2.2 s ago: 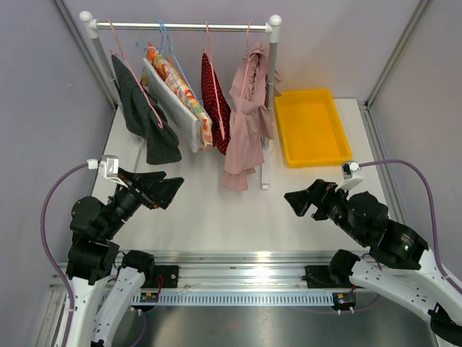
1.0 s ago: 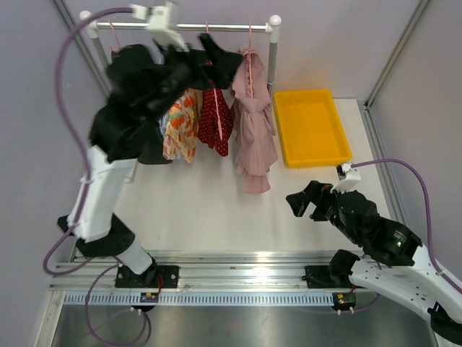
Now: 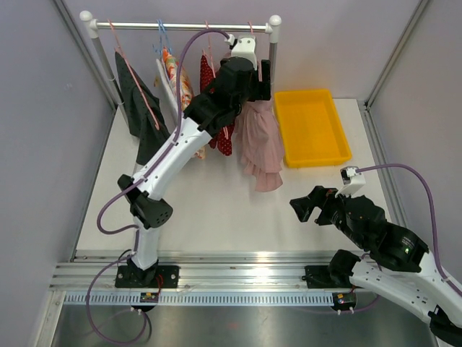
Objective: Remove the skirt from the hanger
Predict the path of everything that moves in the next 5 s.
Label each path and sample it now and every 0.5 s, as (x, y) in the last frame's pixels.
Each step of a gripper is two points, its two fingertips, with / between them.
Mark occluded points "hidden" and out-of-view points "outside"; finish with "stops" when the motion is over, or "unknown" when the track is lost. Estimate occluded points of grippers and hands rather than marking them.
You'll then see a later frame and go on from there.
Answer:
pink ruffled skirt: (258, 121) (253, 117) (251, 112) (241, 112) (234, 132) (237, 129) (240, 166) (281, 144) (317, 123) (319, 131) (314, 134)
pink wire hanger: (253, 69) (255, 68) (247, 61) (241, 58) (238, 74) (222, 91) (217, 136) (208, 174) (207, 180) (217, 130) (235, 81)
pink wire hanger: (215, 81) (215, 81) (213, 81) (208, 81) (208, 81) (207, 80) (207, 77) (205, 75) (204, 74) (204, 75) (205, 77)
pink wire hanger: (134, 75) (134, 75) (134, 75) (134, 75) (133, 75) (129, 77) (125, 77) stops
robot's left gripper: (243, 81)/(267, 82) (256, 85)/(256, 85) (246, 73)/(246, 73) (244, 72)/(245, 72) (248, 88)/(249, 88) (224, 75)/(225, 75) (228, 138)/(228, 138) (224, 201)/(224, 201) (216, 183)/(216, 184) (219, 136)/(220, 136) (239, 81)/(239, 81)
robot's right gripper: (291, 200)/(314, 199) (291, 200)/(314, 199) (238, 145)/(266, 141) (220, 144)/(233, 142) (231, 159)/(231, 159) (225, 219)/(225, 219) (249, 177)/(249, 177) (286, 119)/(286, 119) (344, 23)/(344, 23) (326, 55)/(327, 55) (295, 147)/(316, 157)

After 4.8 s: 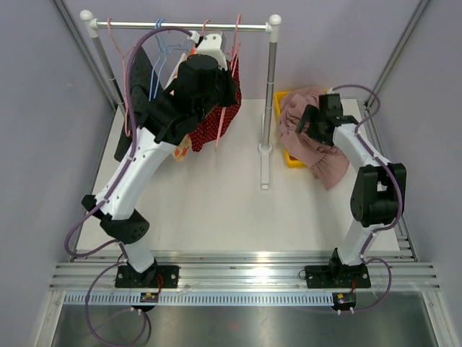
red polka-dot skirt: (216, 107) (216, 108) (214, 106) (216, 106) (219, 99) (213, 84) (204, 103) (196, 106) (211, 156) (232, 211) (289, 145)
pink wire hanger: (228, 83) (250, 78) (253, 81) (252, 81) (255, 80) stops
pink wire hanger: (205, 77) (206, 78) (209, 81) (214, 80) (215, 76) (199, 67) (186, 76) (176, 86) (175, 85) (177, 87) (182, 91)
robot's left gripper: (236, 86)/(236, 86) (256, 82)/(256, 82) (203, 76)/(234, 75) (207, 93)/(234, 92) (224, 95)/(224, 95) (207, 88)/(207, 88) (199, 98)/(199, 98) (191, 108)/(191, 108) (185, 105)/(185, 105) (187, 108)/(187, 108) (193, 114)/(194, 114)
robot's right gripper: (299, 131)/(321, 140) (292, 146)/(313, 155) (292, 158)/(314, 167) (297, 166)/(319, 174) (299, 170)/(321, 178) (250, 140)/(273, 135) (196, 150)/(220, 138) (201, 139)/(201, 139) (237, 215)/(237, 215) (256, 181)/(256, 181) (313, 91)/(313, 91)

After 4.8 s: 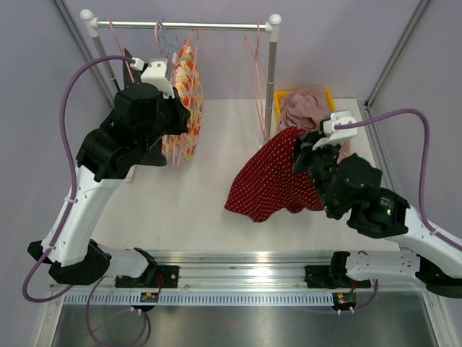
red polka-dot skirt: (278, 177) (301, 107) (299, 119) (302, 119) stops
orange floral skirt: (184, 105) (186, 107) (184, 104) (186, 106) (184, 105) (183, 106) (182, 107) (181, 106) (186, 104) (177, 106) (174, 108)
pink wire hanger: (179, 90) (186, 93) (211, 75) (222, 65) (220, 76) (222, 80) (222, 79) (221, 75) (220, 76) (223, 80) (226, 82)
blue wire hanger: (168, 77) (168, 79) (168, 78) (168, 78) (168, 78) (167, 78) (167, 78) (168, 77) (170, 73) (157, 72) (152, 74)
robot's left gripper: (189, 113)/(189, 113) (197, 114)/(197, 114) (217, 96)/(217, 96) (228, 84)/(229, 84) (225, 95)/(244, 95) (167, 87)/(197, 85) (156, 88)/(186, 86) (161, 86)/(186, 83) (178, 78)/(179, 78) (158, 74)/(159, 74) (168, 78)/(168, 78)
robot's right gripper: (292, 131)/(292, 131) (327, 46)/(327, 46) (318, 105)/(343, 110) (304, 149)/(327, 158) (303, 154)/(326, 163) (310, 163)/(334, 171) (311, 169)/(335, 178) (311, 170)/(336, 179) (308, 170)/(332, 178) (272, 138)/(292, 128) (178, 181)/(202, 158)

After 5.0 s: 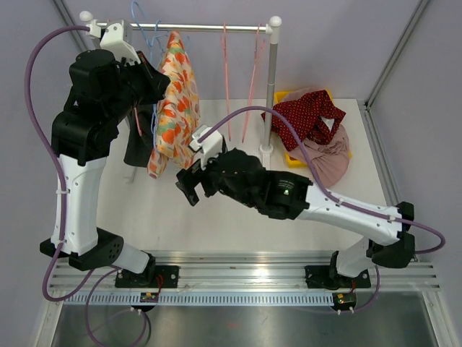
orange floral skirt: (175, 108) (173, 108) (180, 135) (227, 187) (270, 189) (304, 125) (304, 121) (299, 126) stops
pink wire hanger: (253, 82) (260, 82) (263, 78) (262, 77) (259, 76) (255, 76) (250, 75) (252, 77) (256, 77) stops
blue wire hanger: (153, 74) (148, 84) (150, 87) (157, 117) (163, 134) (169, 134) (177, 120) (193, 82) (210, 74) (212, 78) (214, 78)
blue wire hanger: (163, 78) (163, 78) (163, 78) (165, 78) (166, 78) (166, 78) (166, 78) (172, 76) stops
robot's left gripper: (168, 78)/(168, 78) (165, 85)/(165, 85) (165, 90)/(165, 90) (171, 105)/(171, 105) (171, 136)/(171, 136) (175, 133)/(175, 133) (183, 126)/(183, 126) (190, 73)/(190, 73) (214, 79)/(214, 79) (178, 78)/(199, 77) (165, 87)/(187, 85)
robot's right gripper: (178, 181)/(202, 158) (175, 152)/(177, 150) (203, 198)/(203, 198) (231, 210)/(231, 210) (317, 129)/(317, 129) (367, 51)/(367, 51) (316, 76)/(343, 79) (320, 130)/(346, 140) (313, 157)/(337, 165) (312, 159)/(336, 167) (314, 162)/(338, 170)

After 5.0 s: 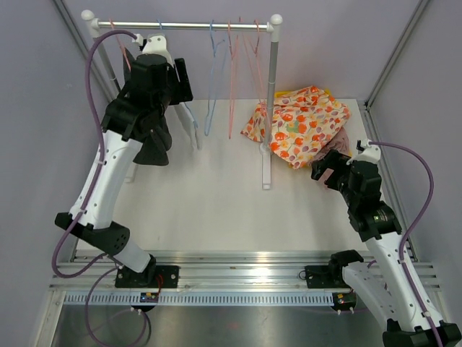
white skirt: (184, 105) (183, 96) (167, 119) (170, 126) (168, 126) (167, 127) (163, 127) (189, 162) (233, 195) (291, 166) (305, 132)
blue wire hanger: (175, 77) (183, 71) (166, 72) (163, 73) (160, 77) (159, 78) (157, 79) (154, 78) (154, 90) (157, 103) (166, 94)
robot's left gripper: (166, 88)/(187, 85) (182, 82)/(182, 82) (164, 80)/(164, 80) (159, 81)/(160, 81) (157, 85)/(157, 85) (153, 85)/(153, 85) (152, 85)/(152, 85) (151, 89)/(151, 89) (146, 90)/(147, 90) (154, 109)/(154, 109) (160, 103)/(160, 103)
robot's right gripper: (314, 163)/(338, 171) (312, 165)/(336, 172) (277, 144)/(300, 138) (175, 178)/(203, 157) (161, 170)/(190, 151) (156, 165)/(183, 149) (168, 154)/(170, 152) (192, 185)/(192, 185) (230, 215)/(230, 215) (306, 123)/(306, 123) (335, 68)/(340, 69)

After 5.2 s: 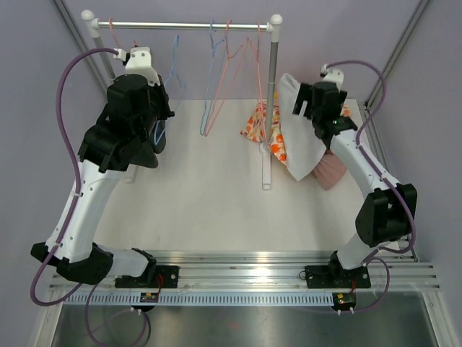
dark grey dotted skirt: (144, 110) (144, 110) (144, 110) (144, 111) (147, 109) (146, 108) (141, 111) (137, 109) (134, 115) (139, 121) (139, 121)
pink wire hanger: (258, 81) (256, 81) (255, 80) (255, 80) (253, 79) (251, 77) (249, 77) (250, 77) stops
blue wire hanger: (170, 90) (175, 62) (178, 68) (181, 74) (183, 73) (183, 74) (190, 74) stops
pink wire hanger: (127, 77) (128, 77) (128, 76) (128, 76) (129, 77) (128, 76) (125, 77) (106, 72) (102, 74) (101, 85) (101, 88)
robot's left gripper: (166, 96)/(166, 96) (171, 68)/(171, 68) (196, 70)/(196, 70) (143, 87)/(166, 83) (103, 94)/(138, 84) (109, 100)/(138, 90) (136, 96)/(137, 95) (125, 83)/(126, 83) (126, 92)/(127, 92) (126, 105)/(127, 105) (125, 108)/(125, 108)
robot's right gripper: (301, 104)/(327, 109) (293, 159)/(317, 165) (295, 157)/(319, 163) (297, 160)/(320, 167) (302, 166)/(325, 172) (301, 167)/(325, 174) (300, 169)/(324, 176) (276, 146)/(300, 142) (171, 171)/(194, 147) (143, 180)/(164, 154) (143, 168)/(159, 149)

